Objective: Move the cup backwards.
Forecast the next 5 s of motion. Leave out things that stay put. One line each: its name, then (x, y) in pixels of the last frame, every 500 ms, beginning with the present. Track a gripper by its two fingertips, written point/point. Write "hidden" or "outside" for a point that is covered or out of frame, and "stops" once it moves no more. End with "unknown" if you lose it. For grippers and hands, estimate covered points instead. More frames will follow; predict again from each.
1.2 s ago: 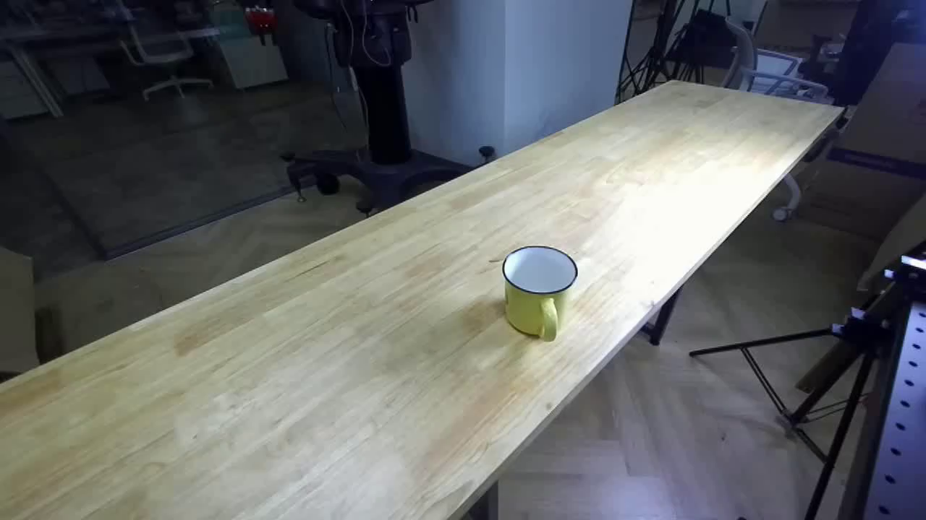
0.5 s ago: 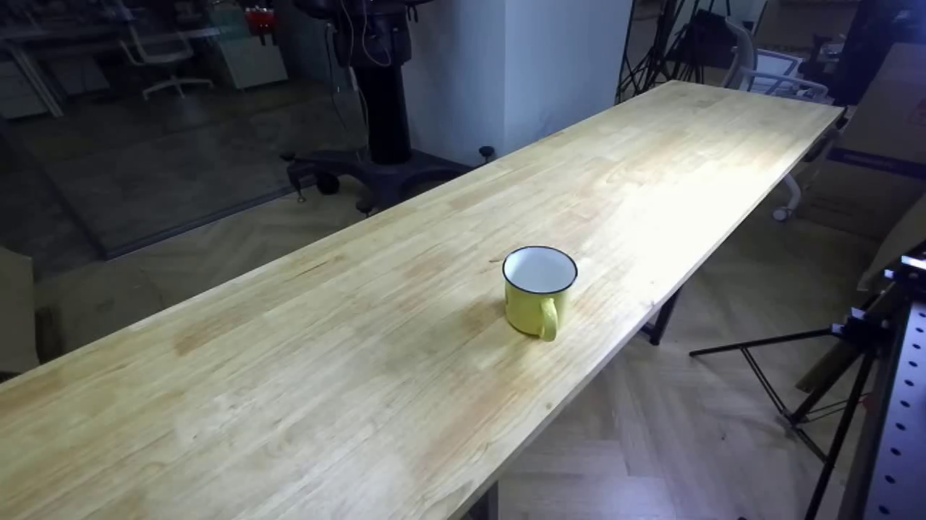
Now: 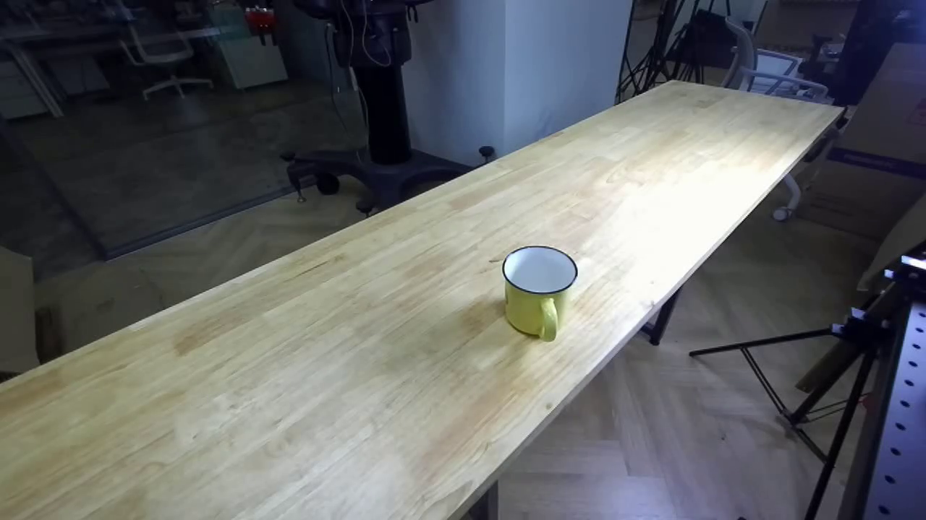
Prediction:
black two-finger gripper: outside outside (598, 53)/(651, 38) (579, 102)/(632, 81) (561, 151)/(614, 125) (551, 199)/(599, 170) (541, 247)/(583, 215) (532, 269)/(570, 238) (537, 281)/(561, 261) (545, 279)/(552, 273) (548, 273)/(555, 268)

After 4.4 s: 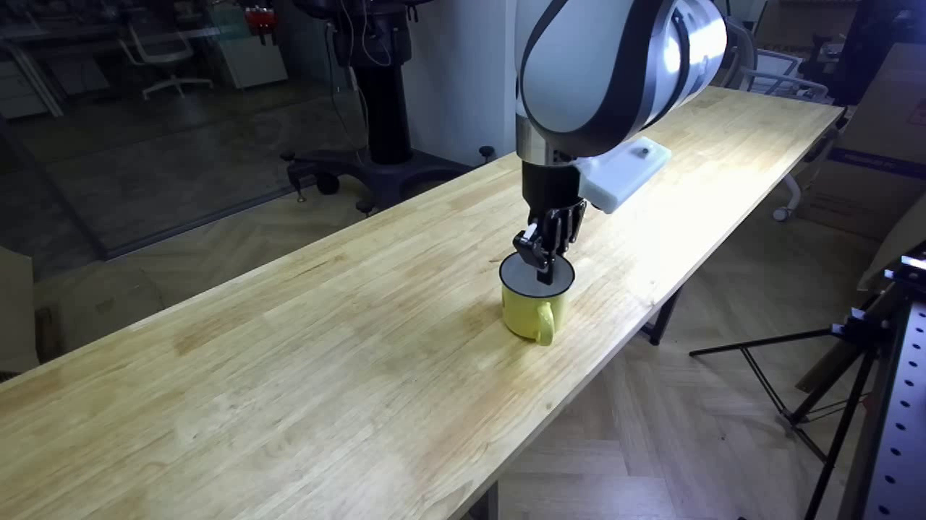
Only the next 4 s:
yellow enamel cup: (537, 298) (537, 291) (537, 284) (519, 257) (502, 235) (494, 233) (487, 231) stops
black two-finger gripper: (544, 280)/(551, 274) (547, 274)/(554, 269) (551, 268)/(557, 264) (534, 245)/(541, 241) (517, 225)/(525, 222) (509, 223)/(517, 219) (501, 221)/(510, 217) (489, 214)/(509, 206) (472, 202)/(516, 187)

